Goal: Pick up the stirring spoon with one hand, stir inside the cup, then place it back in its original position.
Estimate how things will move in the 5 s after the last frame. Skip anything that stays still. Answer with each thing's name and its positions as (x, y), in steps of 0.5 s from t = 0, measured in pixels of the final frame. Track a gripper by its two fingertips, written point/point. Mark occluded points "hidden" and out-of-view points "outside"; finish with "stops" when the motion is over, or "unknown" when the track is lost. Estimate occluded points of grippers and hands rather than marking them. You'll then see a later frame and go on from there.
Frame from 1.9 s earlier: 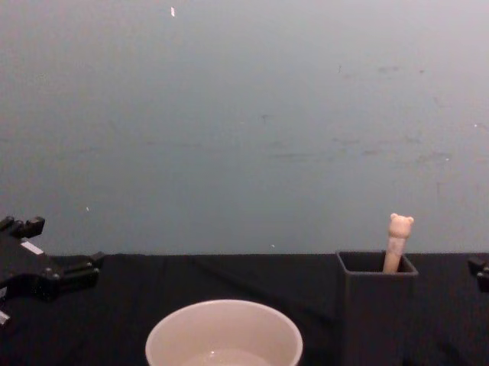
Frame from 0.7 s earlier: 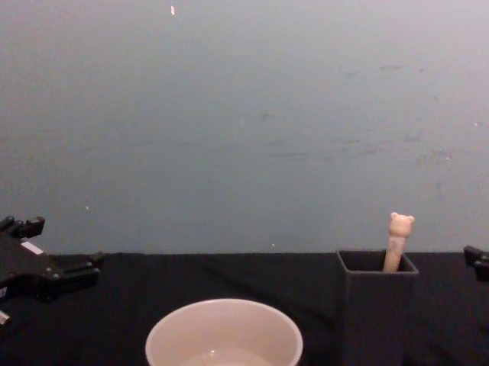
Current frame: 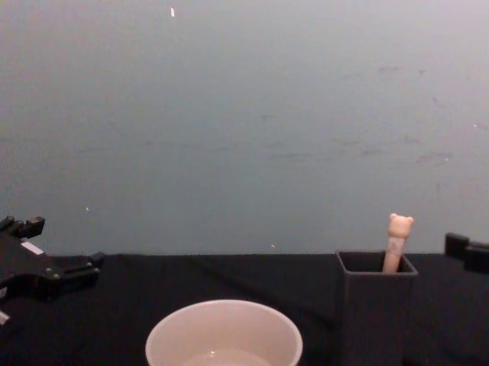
metal spoon with bear-shaped handle: (387, 290) (387, 290) (387, 290) (387, 290) (387, 290) (388, 290) (393, 289) (390, 276) (393, 226) (373, 183) (335, 181)
robot's right gripper: (455, 243)/outside (400, 240)/(444, 223) (375, 237)/(418, 226) (372, 238)/(416, 228) (374, 237)/(413, 228) (384, 235)/(404, 230) (391, 234)/(401, 231) (389, 225)/(399, 223) (401, 170)/(410, 170) (399, 105)/(408, 107) (346, 103)/(356, 105)

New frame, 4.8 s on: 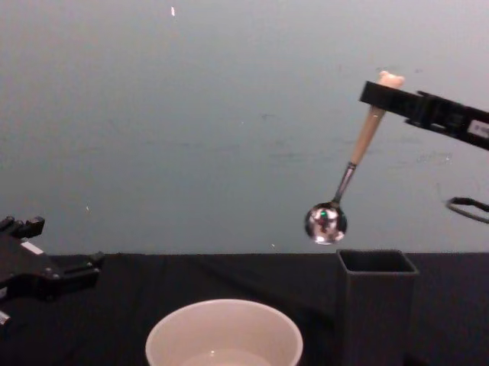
metal spoon with bear-shaped handle: (358, 159) (302, 212) (252, 262) (224, 299) (222, 290) (258, 287) (246, 314) (232, 299) (218, 284) (252, 285) (226, 320)
robot's right gripper: (373, 94)/(382, 96) (302, 136)/(311, 136) (252, 190)/(262, 187) (214, 236)/(225, 230) (210, 231)/(221, 226) (244, 221)/(255, 216) (237, 247)/(248, 240) (188, 256)/(199, 248) (202, 222)/(213, 216) (240, 221)/(251, 216) (212, 253)/(224, 246)

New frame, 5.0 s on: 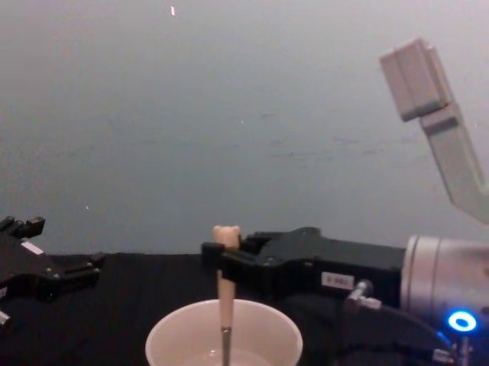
metal spoon with bear-shaped handle: (226, 320) (207, 294) (233, 283) (246, 301) (213, 326) (216, 308) (239, 288) (253, 261) (293, 216) (351, 164) (386, 166)
robot's right gripper: (212, 253)/(224, 246) (187, 235)/(199, 230) (220, 215)/(231, 210) (232, 235)/(243, 229) (197, 259)/(209, 252) (200, 245)/(212, 239) (229, 225)/(240, 220) (240, 202)/(251, 199) (282, 141)/(294, 142) (361, 91)/(372, 94) (401, 94)/(412, 97)

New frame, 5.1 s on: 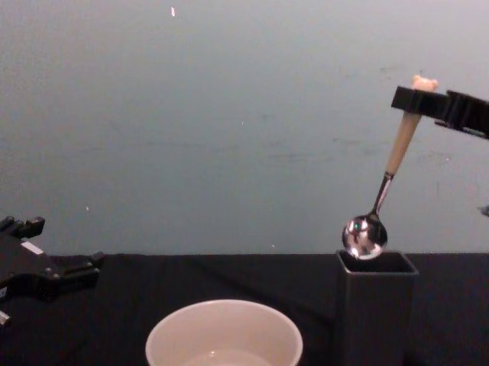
metal spoon with bear-shaped handle: (392, 169) (388, 209) (387, 244) (387, 269) (388, 276) (388, 281) (387, 291) stops
robot's right gripper: (402, 101)/(413, 104) (395, 138)/(406, 140) (390, 184)/(401, 185) (388, 207)/(399, 207) (387, 215)/(399, 215) (387, 214)/(399, 214) (375, 212)/(407, 214) (367, 212)/(417, 214) (391, 150)/(450, 147) (439, 221)/outside (441, 271)/outside

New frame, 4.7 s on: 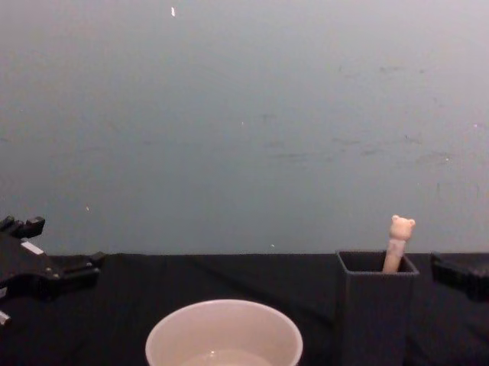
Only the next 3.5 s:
robot's right gripper: (439, 258)/outside (440, 269)/outside stops

